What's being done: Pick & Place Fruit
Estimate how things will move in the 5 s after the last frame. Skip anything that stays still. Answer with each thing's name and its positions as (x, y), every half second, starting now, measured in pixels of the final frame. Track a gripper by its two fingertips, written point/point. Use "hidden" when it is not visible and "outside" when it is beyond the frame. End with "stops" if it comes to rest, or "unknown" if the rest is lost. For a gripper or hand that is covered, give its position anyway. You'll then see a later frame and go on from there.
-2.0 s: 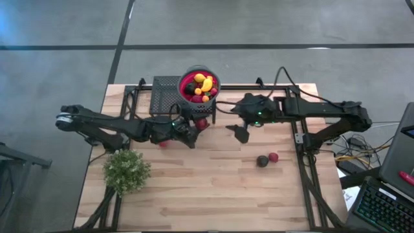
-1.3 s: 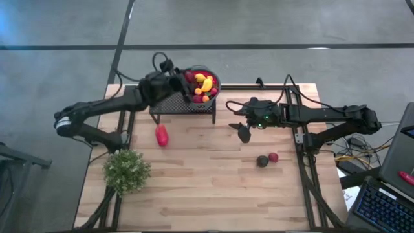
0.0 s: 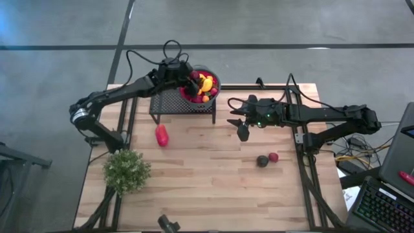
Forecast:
robot's left gripper: (196, 69)/(200, 75) (195, 69)/(201, 77) (194, 76)/(199, 87) (195, 93)/(199, 106) (195, 108)/(197, 122) (194, 114)/(195, 127) stops
robot's right gripper: (228, 120)/(230, 113) (228, 119)/(230, 113) (228, 118)/(230, 114) (228, 121)/(229, 118) (233, 136)/(234, 133) (257, 146)/(259, 141) (261, 159)/(266, 147) (263, 164)/(268, 151) (264, 164)/(268, 153) (261, 166)/(265, 156) (257, 166)/(262, 156)

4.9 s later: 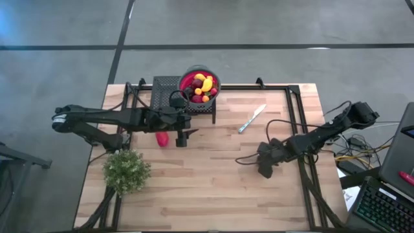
dark avocado: (262, 161) (262, 161) (261, 161) (255, 160) (241, 149) (233, 138) (228, 128) (224, 118) (219, 118) (214, 118) (213, 118)
robot's left gripper: (196, 114)/(197, 127) (196, 114)/(197, 127) (196, 114)/(197, 127) (196, 113)/(197, 127) (196, 110)/(196, 123) (200, 103)/(201, 116) (206, 98)/(207, 112) (212, 100)/(214, 113) (212, 101)/(215, 111) (212, 106)/(215, 117) (212, 107)/(215, 117)
robot's right gripper: (258, 166)/(263, 156) (258, 165)/(262, 157) (258, 166)/(262, 157) (251, 167)/(254, 158) (237, 158)/(238, 148) (226, 139)/(226, 128) (224, 130)/(223, 118) (220, 124)/(220, 111) (211, 123)/(210, 110) stops

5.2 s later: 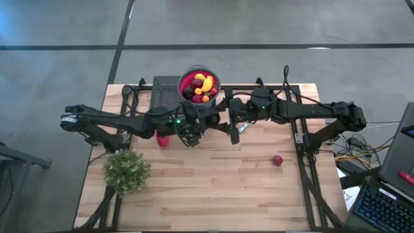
dark avocado: (213, 118) (212, 116) (205, 102) (192, 81) (186, 76) (187, 78) stops
robot's left gripper: (212, 108)/(215, 117) (212, 107)/(215, 116) (207, 95)/(211, 105) (188, 65)/(196, 77) (184, 67)/(191, 78) (185, 70)/(193, 79) (185, 71)/(193, 80) (184, 70)/(193, 81) (186, 75)/(193, 89) (187, 88)/(193, 103) (186, 98)/(190, 113)
robot's right gripper: (208, 124)/(207, 111) (209, 126)/(207, 112) (225, 120)/(225, 102) (227, 114)/(229, 99) (227, 113)/(229, 99) (227, 113)/(229, 100) (227, 115)/(228, 102) (227, 116)/(228, 101) (228, 117)/(229, 102) stops

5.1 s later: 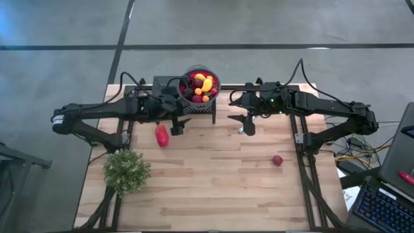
robot's left gripper: (186, 100)/(190, 115) (186, 102)/(189, 118) (186, 103)/(189, 118) (183, 107)/(185, 123) (179, 111)/(181, 126) stops
robot's right gripper: (229, 116)/(229, 105) (229, 116)/(230, 105) (229, 117)/(230, 105) (230, 118)/(231, 108) (237, 122)/(237, 111) (243, 130)/(244, 121) (270, 144)/(274, 136) (276, 159)/(284, 150) (275, 165)/(284, 155) (270, 168)/(277, 159) (271, 166)/(277, 160)

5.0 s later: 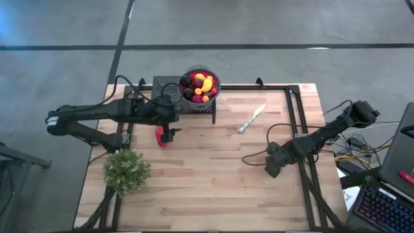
round red fruit: hidden hidden (257, 166) (240, 150) (231, 134) (228, 122) (225, 119) (221, 120) (221, 117) stops
robot's left gripper: (180, 112)/(181, 127) (180, 112)/(181, 127) (180, 112)/(182, 127) (190, 105)/(191, 122) (206, 104)/(205, 119) (215, 103)/(215, 114) (220, 106)/(222, 115) (221, 106)/(223, 115) stops
robot's right gripper: (271, 166)/(277, 160) (270, 169)/(274, 163) (254, 173)/(256, 166) (233, 159)/(232, 151) (225, 140)/(224, 131) (224, 127)/(223, 117) (223, 122)/(223, 113) (216, 124)/(216, 114) (215, 120)/(215, 111) (215, 121)/(215, 112) (214, 123)/(214, 114)

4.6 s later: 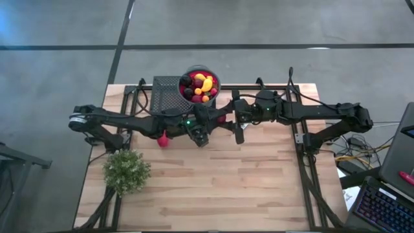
round red fruit: (220, 118) (218, 114) (216, 111) (199, 80) (197, 83) (195, 84) stops
robot's left gripper: (221, 109)/(222, 118) (221, 110)/(222, 116) (217, 101)/(219, 110) (198, 70)/(204, 81) (193, 75)/(199, 85) (195, 76)/(201, 86) (195, 73)/(202, 86) (192, 77)/(199, 92) (174, 100)/(180, 114) (151, 119)/(163, 127) (149, 130)/(163, 131)
robot's right gripper: (215, 122)/(215, 112) (214, 124)/(214, 114) (223, 121)/(223, 109) (229, 113)/(231, 99) (229, 111)/(232, 100) (230, 112)/(232, 101) (229, 112)/(232, 101) (230, 113)/(232, 101) (230, 113)/(232, 103) (230, 116)/(232, 104) (231, 118)/(232, 105)

